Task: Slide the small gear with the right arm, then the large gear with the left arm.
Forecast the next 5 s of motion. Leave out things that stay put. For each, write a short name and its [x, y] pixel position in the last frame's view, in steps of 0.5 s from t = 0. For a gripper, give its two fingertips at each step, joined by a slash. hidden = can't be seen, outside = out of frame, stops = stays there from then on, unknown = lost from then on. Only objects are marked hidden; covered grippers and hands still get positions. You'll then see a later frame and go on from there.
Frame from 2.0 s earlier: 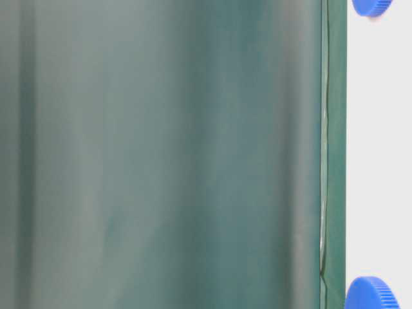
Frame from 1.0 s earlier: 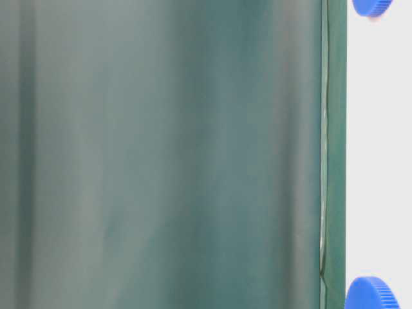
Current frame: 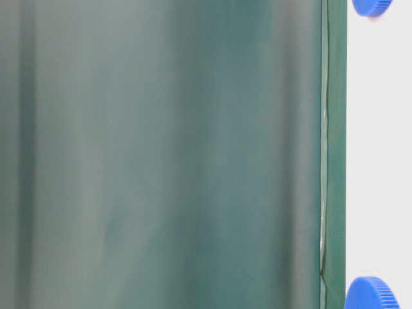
small blue gear: [372, 6] [372, 6] [372, 6] [372, 6] [372, 10] [375, 36] [378, 173] [379, 228] [379, 235] [380, 206] [381, 170]
right gripper: outside outside outside outside outside [357, 31]/[357, 27] [358, 173]/[358, 169] [359, 230]/[359, 226] [359, 238]/[359, 234] [360, 209]/[360, 204] [361, 172]/[361, 167]

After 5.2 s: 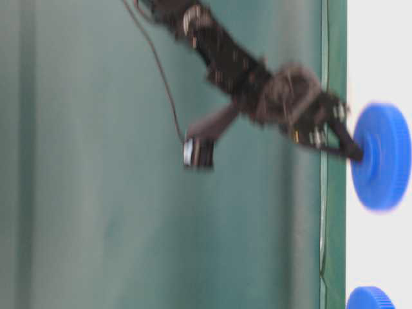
small blue gear: [381, 156] [378, 26] hidden hidden hidden hidden hidden hidden hidden hidden hidden
right gripper: [361, 158]/[361, 153] [359, 18]/[359, 14] outside outside outside outside outside outside outside outside outside

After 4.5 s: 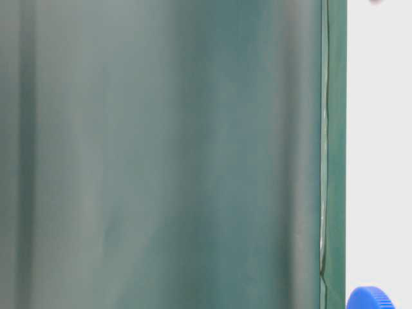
large blue gear: [371, 301] [371, 296] [372, 249] [375, 175] [378, 126] [381, 78] [382, 65] [382, 100] [379, 180] [374, 277] [375, 297]
left gripper: outside outside outside [355, 176]/[353, 171] [357, 126]/[356, 121] [360, 75]/[358, 70] [362, 63]/[360, 58] [362, 100]/[360, 95] [359, 183]/[357, 178] [354, 268]/[352, 263] outside

